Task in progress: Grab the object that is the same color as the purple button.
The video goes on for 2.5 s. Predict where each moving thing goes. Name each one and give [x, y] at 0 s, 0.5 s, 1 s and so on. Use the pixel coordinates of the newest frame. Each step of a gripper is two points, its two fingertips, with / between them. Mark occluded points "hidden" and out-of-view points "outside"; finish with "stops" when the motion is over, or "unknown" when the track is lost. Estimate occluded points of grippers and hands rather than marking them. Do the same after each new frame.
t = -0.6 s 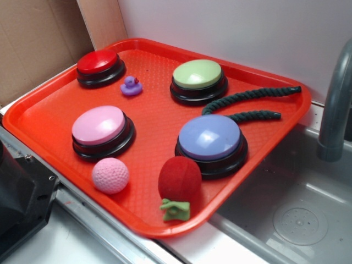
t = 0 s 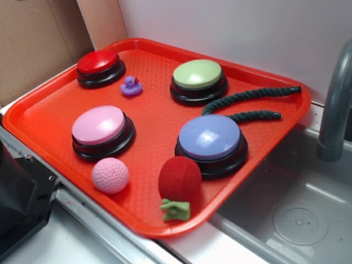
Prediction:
robot's right gripper: outside outside/[79, 11] [123, 52]/[133, 75] [131, 73]/[140, 97] [124, 78]/[135, 101] [131, 86]/[139, 100]

